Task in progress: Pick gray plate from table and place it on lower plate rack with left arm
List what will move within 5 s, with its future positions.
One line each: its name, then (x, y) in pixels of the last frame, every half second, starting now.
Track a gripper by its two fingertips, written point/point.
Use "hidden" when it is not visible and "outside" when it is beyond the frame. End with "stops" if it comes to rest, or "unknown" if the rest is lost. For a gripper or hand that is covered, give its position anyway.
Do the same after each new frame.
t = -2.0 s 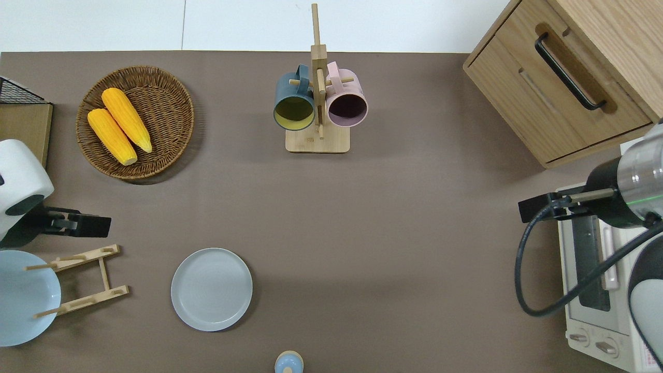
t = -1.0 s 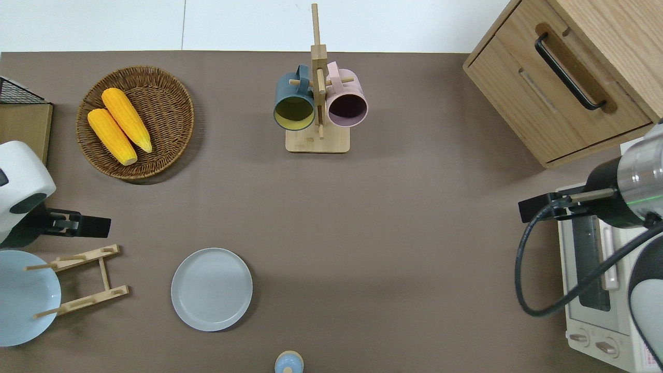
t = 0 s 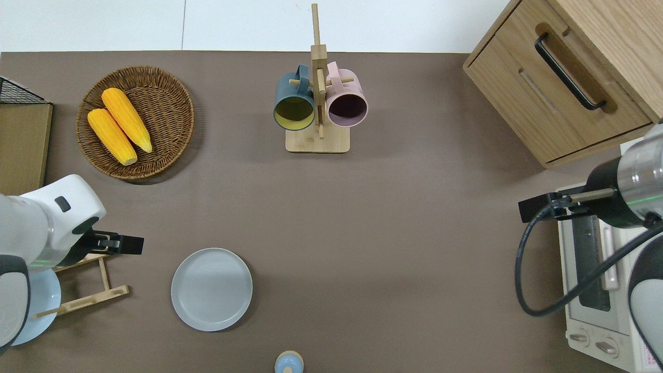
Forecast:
gray plate: (211, 289) (211, 289) (211, 289) (211, 289) (211, 289) (211, 289) (209, 288) (208, 287) (205, 283) (197, 283) (182, 287)
robot's left gripper: (138, 247)/(89, 244) (153, 262)/(108, 258) (167, 274)/(125, 271) (175, 279)/(135, 276) (184, 280)/(146, 277) (189, 280)/(154, 277) (179, 278)/(170, 277) (176, 278)/(174, 277) (172, 279)/(170, 279) (159, 275)/(157, 275) (139, 279)/(137, 279)

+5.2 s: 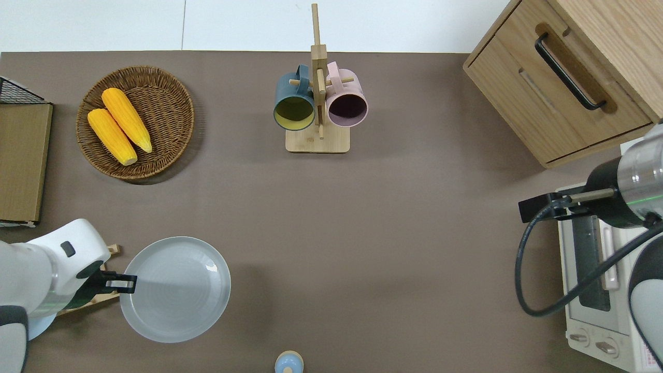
gray plate: (175, 289) (151, 299) (132, 296) (90, 294) (48, 295) (47, 291) (46, 288) (55, 284) (67, 280) (73, 279) (74, 279)
robot's left gripper: (128, 283)/(126, 283) (98, 292)/(96, 292) (78, 291)/(76, 291) (30, 291)/(28, 291) outside outside outside (15, 295)/(13, 296) (24, 293)/(22, 294) (33, 293)/(25, 296) (56, 285)/(6, 303)

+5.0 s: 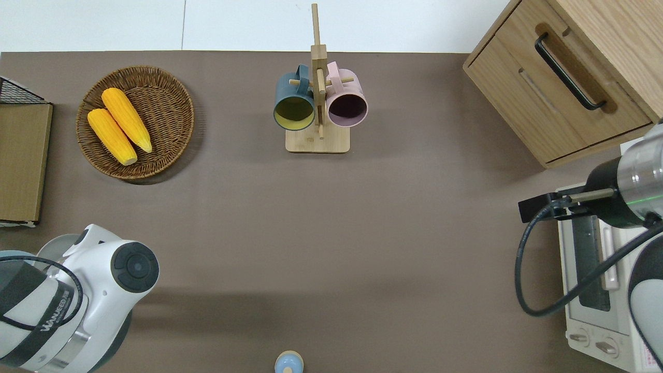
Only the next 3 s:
robot's left gripper: (56, 285)/(6, 303) (74, 271)/(18, 292) (109, 241)/(48, 259) (134, 226)/(74, 239) (115, 215)/(55, 223) (108, 213)/(47, 228) (96, 222)/(33, 229)

